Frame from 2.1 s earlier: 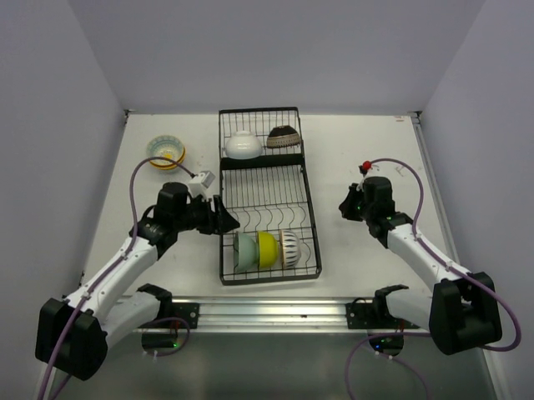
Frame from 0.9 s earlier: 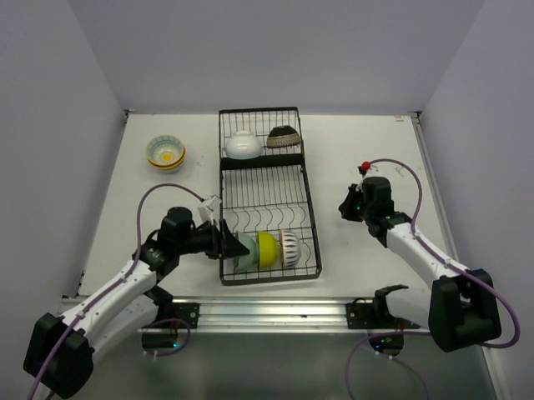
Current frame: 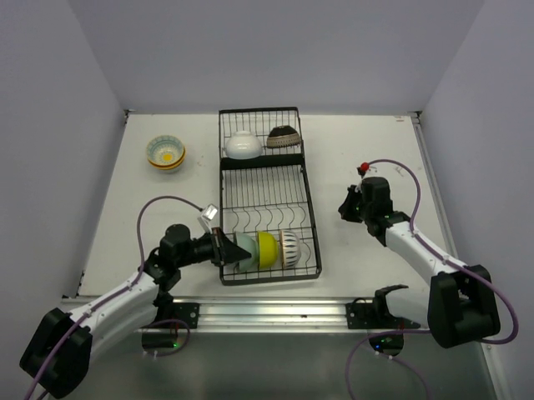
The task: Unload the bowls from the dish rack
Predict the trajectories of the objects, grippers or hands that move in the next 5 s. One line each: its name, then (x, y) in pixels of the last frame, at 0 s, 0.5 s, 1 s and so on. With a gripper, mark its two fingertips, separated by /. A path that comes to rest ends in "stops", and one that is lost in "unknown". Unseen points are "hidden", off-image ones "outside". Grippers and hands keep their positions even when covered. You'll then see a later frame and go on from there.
pale green bowl: (244, 252) (244, 249) (244, 245) (239, 229) (221, 199) (179, 164) (170, 184) (170, 191) (171, 197) stops
robot's left gripper: (249, 255)/(250, 255) (247, 251)/(248, 251) (247, 243)/(248, 243) (244, 242)/(244, 242) (233, 200)/(234, 200) (194, 161)/(196, 161) (188, 187)/(190, 187) (188, 194)/(190, 194) (184, 202)/(187, 203) (175, 197)/(193, 201) (208, 179)/(225, 184)

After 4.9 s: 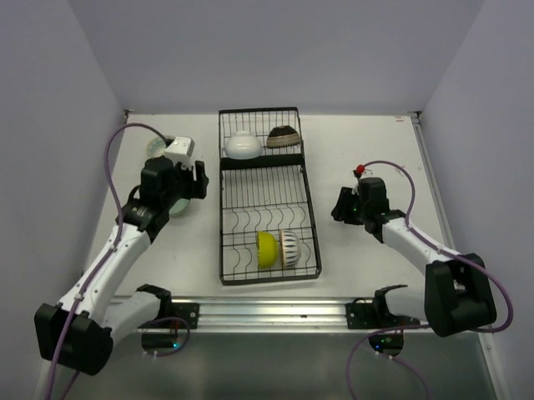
lime yellow bowl: (267, 250) (267, 250) (267, 250) (267, 250) (267, 250) (267, 250) (265, 251) (264, 250) (262, 247) (260, 244) (245, 222)
robot's left gripper: (187, 176)/(208, 180) (248, 201)/(258, 209) (246, 208)/(257, 215) (243, 229)/(254, 233) (254, 246)/(265, 249) (264, 253)/(272, 255) (265, 260)/(267, 260) (264, 254)/(265, 254) (263, 251)/(263, 251) (262, 248)/(262, 248) (264, 241)/(264, 241)

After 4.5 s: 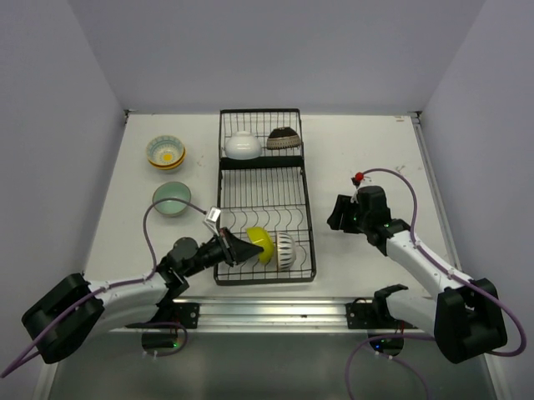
lime yellow bowl: (259, 244) (244, 220) (229, 196) (201, 184) (171, 184) (169, 184) (169, 191) (169, 197) stops
robot's left gripper: (262, 247)/(263, 247) (263, 241)/(263, 241) (250, 209)/(250, 210) (213, 201)/(214, 201) (185, 188)/(186, 188) (186, 190)/(187, 190) (182, 195)/(183, 195) (179, 199)/(185, 200) (173, 193)/(187, 196) (187, 196)/(187, 196) (188, 198)/(188, 198)

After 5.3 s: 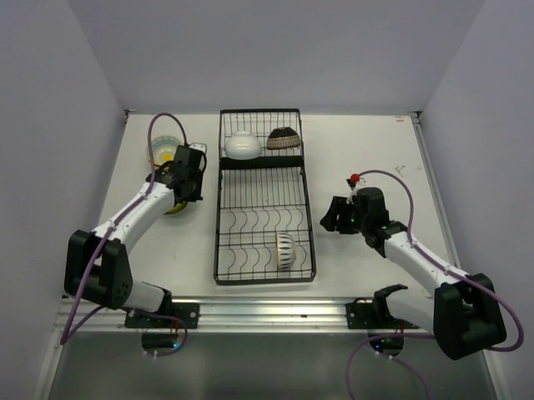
robot's left gripper: (192, 195)/(192, 195) (186, 190)/(186, 190) (183, 199)/(183, 199) (183, 198)/(183, 198) (196, 175)/(207, 176) (254, 229)/(263, 231) (272, 247)/(280, 250) (284, 263)/(291, 265) (288, 255)/(289, 256) (284, 252)/(285, 252) (283, 247)/(284, 246)

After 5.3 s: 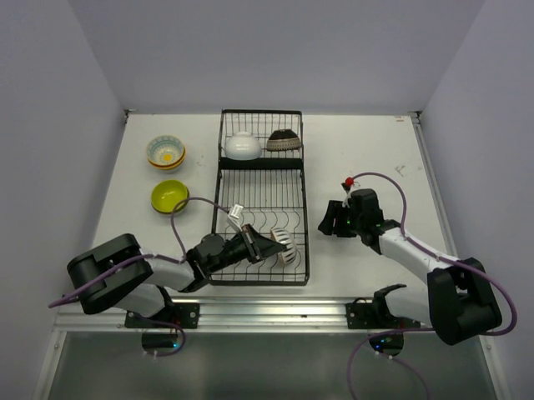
white bowl with dark stripes: (284, 246) (293, 233) (246, 210) (185, 185) (169, 183) (166, 183) (169, 187) (169, 194) stops
robot's left gripper: (286, 246)/(286, 245) (293, 242)/(293, 242) (282, 195)/(283, 196) (206, 195)/(207, 196) (182, 192)/(183, 192) (183, 188)/(183, 188) (183, 190)/(184, 190) (179, 196)/(183, 196) (174, 193)/(185, 195) (181, 192)/(184, 192) (183, 192)/(185, 193)

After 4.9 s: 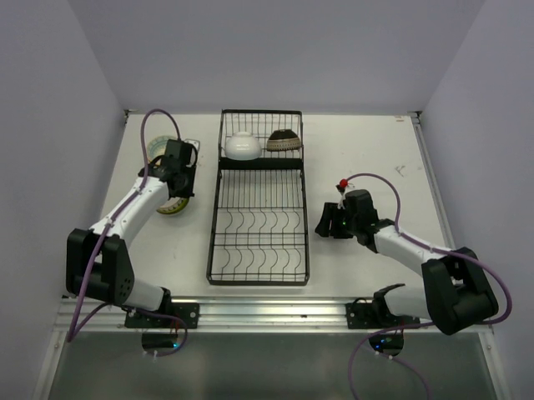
black wire dish rack: (259, 198) (259, 198) (259, 198) (259, 198) (259, 198) (259, 198) (262, 198) (275, 199) (280, 200) stops
robot's left gripper: (183, 192)/(185, 193) (183, 193)/(185, 193) (177, 175)/(194, 177) (202, 174)/(217, 177) (210, 187)/(223, 188) (205, 178)/(222, 181) (200, 175)/(219, 177) (199, 174)/(218, 177) (198, 174)/(219, 177) (194, 172)/(220, 176) (187, 169)/(215, 172)
robot's right gripper: (316, 229)/(329, 230) (316, 230)/(329, 231) (316, 230)/(329, 230) (320, 213)/(335, 214) (315, 208)/(326, 209) (307, 218)/(319, 218) (306, 226)/(312, 225) (321, 217)/(325, 217) (324, 208)/(342, 207) (300, 171)/(322, 174) (292, 150)/(303, 162)

